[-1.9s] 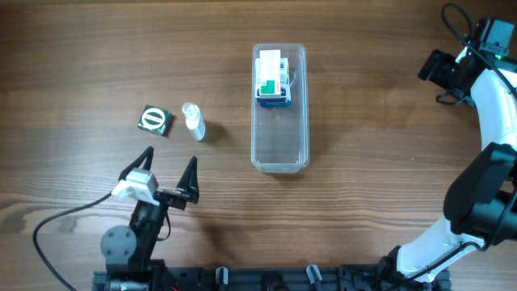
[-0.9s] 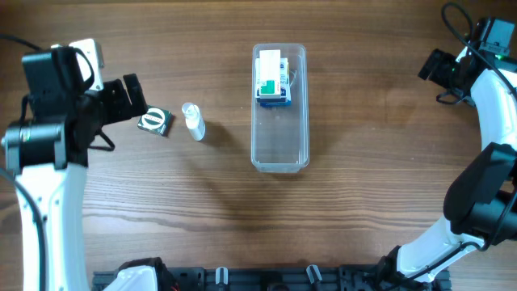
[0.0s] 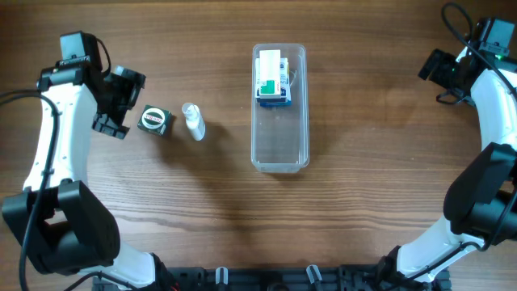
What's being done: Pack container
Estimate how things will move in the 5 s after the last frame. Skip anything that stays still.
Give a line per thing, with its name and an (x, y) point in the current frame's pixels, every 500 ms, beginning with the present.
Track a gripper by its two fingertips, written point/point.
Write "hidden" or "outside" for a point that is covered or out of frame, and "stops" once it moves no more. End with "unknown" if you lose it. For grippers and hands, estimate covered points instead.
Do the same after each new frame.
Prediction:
small dark green box with white ring: (154, 120) (154, 120) (154, 120) (154, 121) (154, 123) (153, 124) (153, 124) (153, 125) (153, 125) (147, 110) (174, 85)
robot's left gripper: (129, 127)/(144, 89) (137, 135)/(151, 100) (144, 136)/(159, 104) (143, 140)/(159, 108) (147, 144)/(162, 113) (143, 140)/(161, 109) (144, 136)/(162, 105) (146, 141)/(164, 111) (149, 133)/(158, 117) (147, 133)/(157, 116) (156, 82)/(170, 61)

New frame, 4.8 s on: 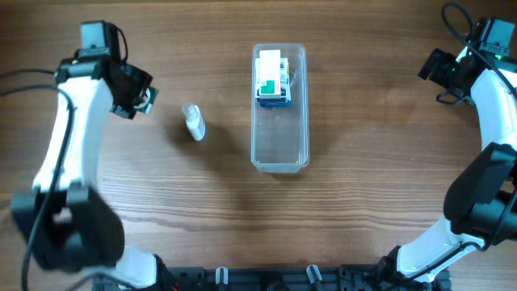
small dark green box with white ring: (142, 98) (190, 78) hidden hidden hidden (283, 140) stops
robot's left gripper: (136, 106)/(146, 87) (237, 80)/(258, 67) (272, 113)/(294, 110) (272, 133)/(295, 132) (274, 131)/(300, 130) (273, 130)/(303, 128) (212, 100)/(256, 93) (172, 94)/(216, 93) (187, 109)/(226, 110) (179, 119)/(218, 118) (175, 125)/(213, 121)

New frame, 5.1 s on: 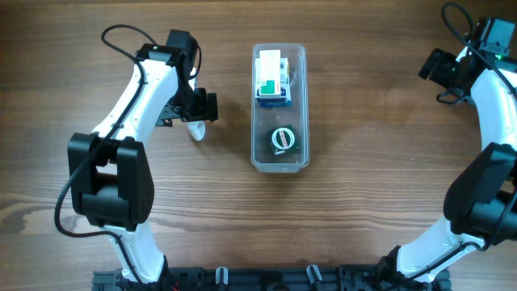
small dark green box with white ring: (283, 140) (283, 140) (283, 140) (283, 140) (287, 140) (294, 139) stops
small white bottle with clear cap: (194, 122) (194, 122) (194, 122) (194, 122) (215, 128) (245, 137) (245, 137) (245, 137) (244, 139) stops
clear plastic container: (279, 108) (279, 108) (279, 108) (279, 108) (285, 108) (292, 107) stops
robot's left gripper: (174, 124)/(212, 121) (183, 123)/(203, 121) (187, 121)/(201, 120) (190, 122)/(201, 121) (202, 107)/(215, 106) (267, 113)/(283, 114) (211, 117)/(252, 102) (226, 144)/(246, 110) (225, 153)/(240, 120) (222, 160)/(237, 128) (225, 161)/(236, 127)

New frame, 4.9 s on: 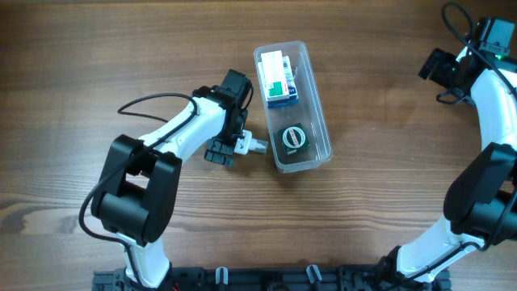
small dark green box with white ring: (294, 139) (294, 139) (294, 139) (294, 139) (294, 139) (294, 139) (294, 139) (291, 141) (282, 144) (274, 145) (269, 145)
small white bottle with clear cap: (243, 142) (243, 144) (242, 144) (240, 143) (233, 124) (280, 117) (308, 127) (308, 125) (302, 129) (293, 131) (290, 129)
clear plastic container: (292, 107) (292, 107) (292, 107) (292, 107) (292, 107) (292, 107) (293, 107) (296, 106) (291, 109) (285, 111) (281, 112)
robot's left gripper: (224, 161)/(236, 127) (225, 163)/(234, 130) (230, 154)/(235, 135) (229, 153)/(234, 134) (215, 135)/(221, 115) (260, 113)/(272, 94) (286, 118)/(306, 109) (284, 118)/(308, 111) (274, 129)/(304, 121) (263, 128)/(295, 120) (265, 110)/(302, 102)

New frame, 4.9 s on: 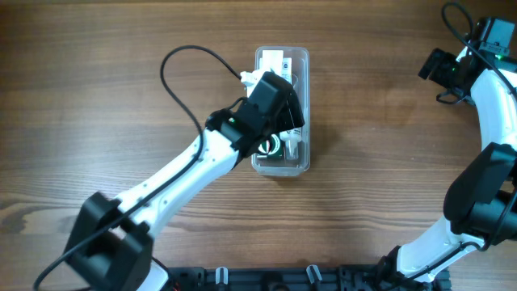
robot's left gripper: (266, 115)/(299, 108) (206, 117)/(252, 116) (191, 140)/(238, 139) (202, 129)/(244, 140) (168, 147)/(208, 156) (148, 153)/(189, 157) (141, 154)/(183, 155) stops
robot's right gripper: (427, 70)/(463, 89) (427, 70)/(463, 89) (427, 70)/(463, 89) (427, 70)/(463, 89) (427, 70)/(463, 89) (427, 70)/(463, 89) (427, 70)/(463, 89) (427, 70)/(463, 89) (396, 68)/(436, 82) (362, 114)/(406, 114) (368, 146)/(410, 146)

